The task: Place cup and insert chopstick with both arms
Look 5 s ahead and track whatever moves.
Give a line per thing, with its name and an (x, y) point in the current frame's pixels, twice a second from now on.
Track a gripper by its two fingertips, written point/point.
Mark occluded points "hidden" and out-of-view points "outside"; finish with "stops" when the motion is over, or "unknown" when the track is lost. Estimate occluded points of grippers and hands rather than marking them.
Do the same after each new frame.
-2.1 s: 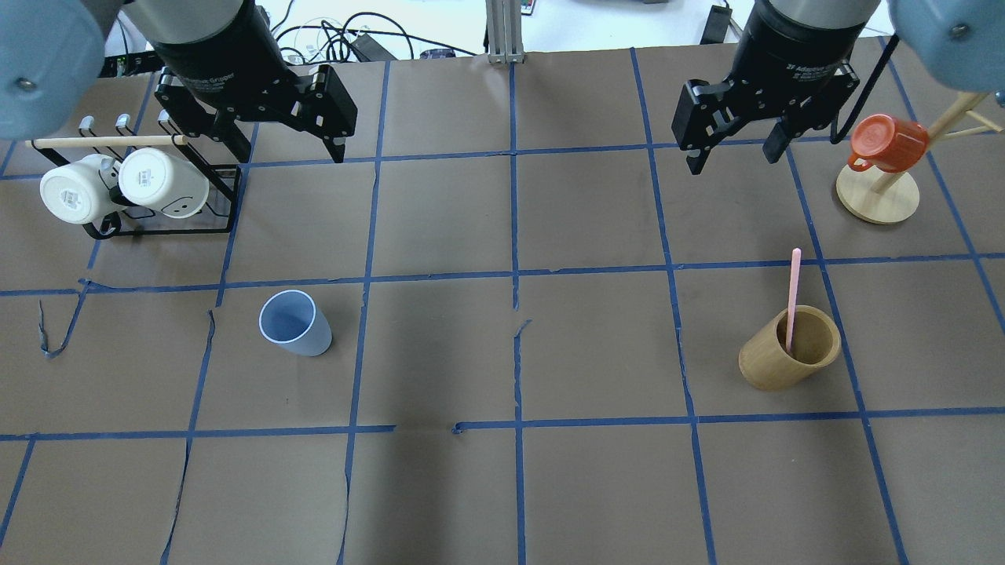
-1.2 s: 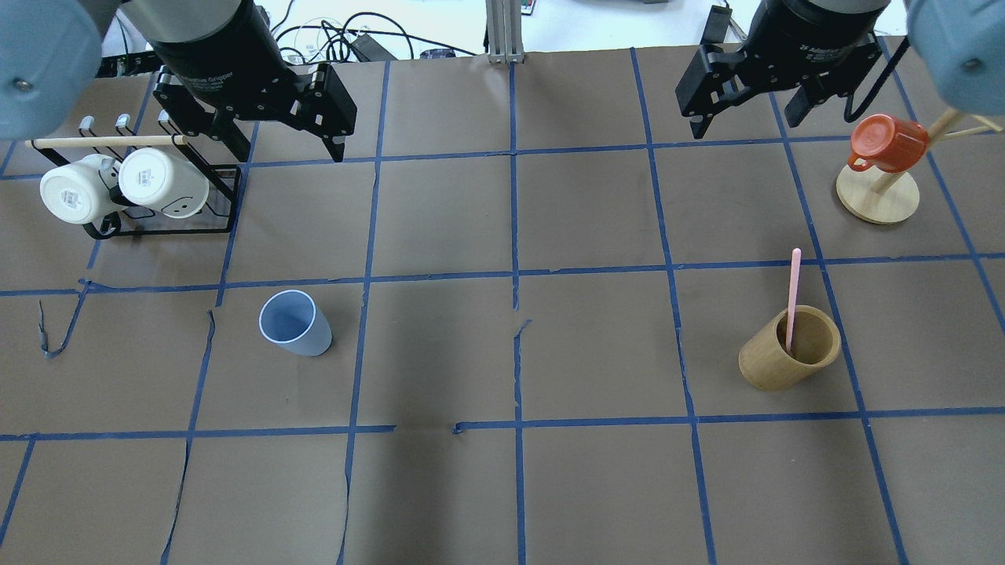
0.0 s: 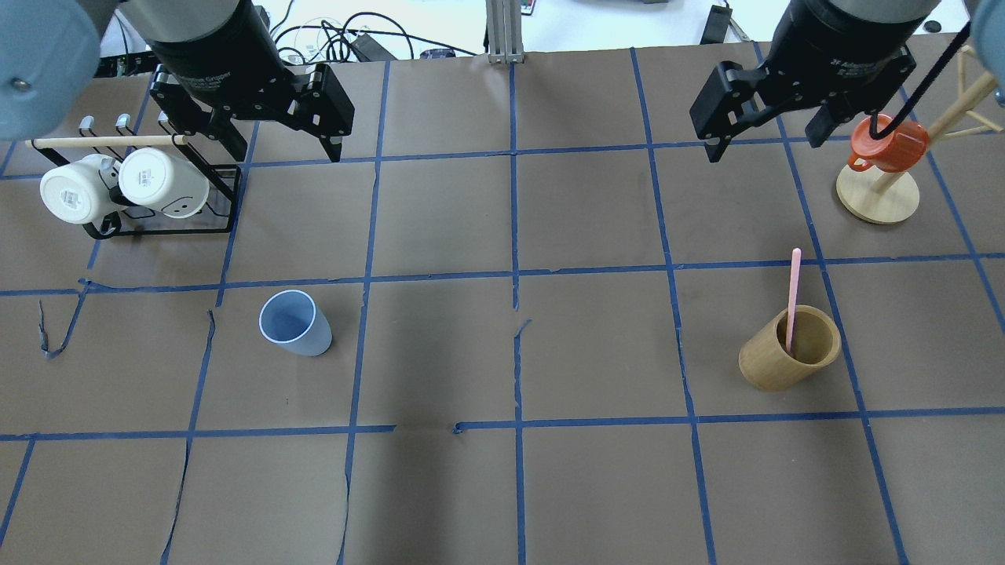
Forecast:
light blue cup: (295, 322) (295, 322) (295, 322) (295, 322) (295, 320) (297, 310) (356, 272) (441, 231) (506, 209) (521, 213) (521, 213)
robot's left gripper: (247, 154)/(334, 154) (241, 148)/(329, 149) (263, 199)/(342, 201) (280, 294)/(343, 298) (296, 326)/(340, 329) (318, 316)/(321, 316) (367, 268)/(370, 268) (462, 225)/(465, 225) (522, 211)/(524, 211) (517, 201)/(549, 206) (488, 144)/(550, 152)
robot's right gripper: (717, 152)/(810, 138) (777, 181)/(883, 146) (701, 163)/(794, 142) (737, 170)/(836, 144) (757, 173)/(865, 145) (721, 124)/(816, 99) (699, 128)/(786, 106) (705, 199)/(787, 179) (737, 222)/(811, 203) (752, 261)/(820, 239) (764, 277)/(824, 252)

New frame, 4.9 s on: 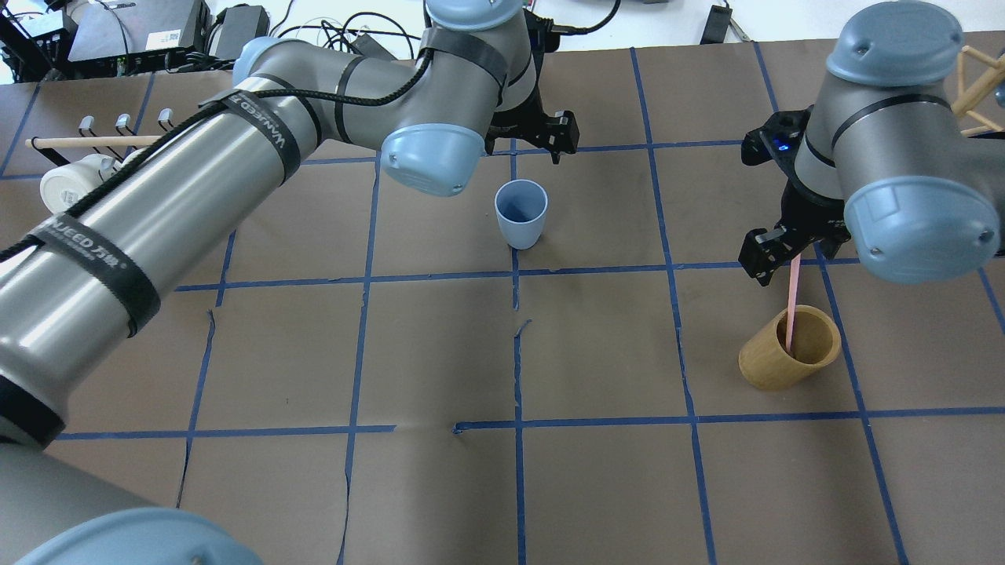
pink chopstick: (791, 309) (794, 313) (805, 303) (815, 245) (723, 183) (616, 137) (544, 124) (526, 137) (525, 159) (526, 170) (529, 172)
robot's left gripper: (492, 147)/(554, 156) (433, 151)/(505, 159) (333, 192)/(414, 198) (244, 166)/(327, 169) (229, 160)/(313, 160) stops
robot's right gripper: (763, 276)/(825, 251) (785, 274)/(802, 267) (804, 267)/(810, 264) (823, 192)/(830, 189) (759, 110)/(768, 109) (615, 67)/(624, 67) (537, 67)/(545, 66) (524, 98)/(531, 97) (523, 123)/(529, 122) (525, 136)/(532, 136) (505, 128)/(542, 126)

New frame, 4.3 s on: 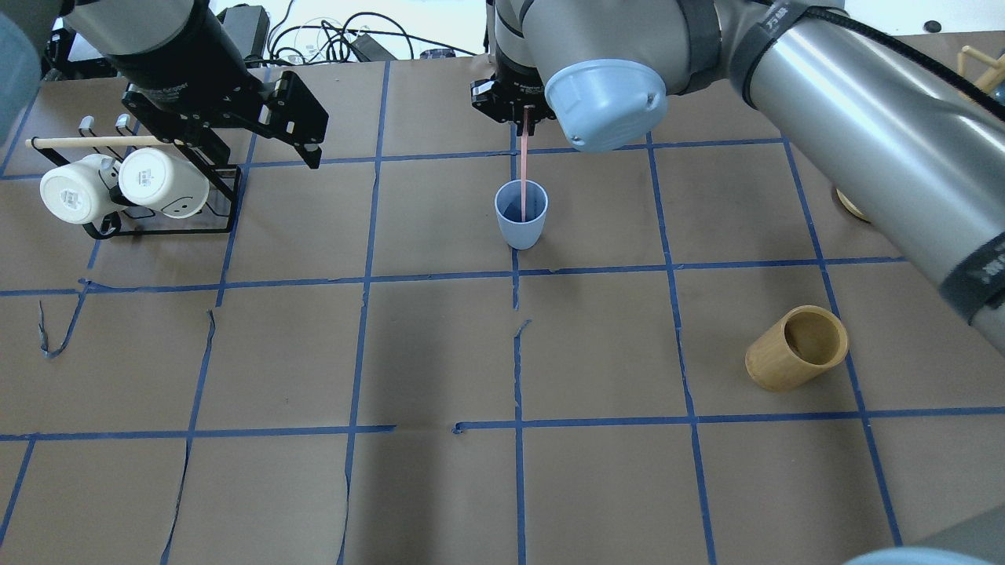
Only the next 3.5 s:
robot's right gripper: (523, 129)/(530, 129) (522, 137)/(534, 136) (500, 110)/(554, 107) (625, 107)/(688, 96) (707, 166)/(777, 152) (702, 142)/(776, 126) (685, 125)/(767, 107) (671, 125)/(754, 110)

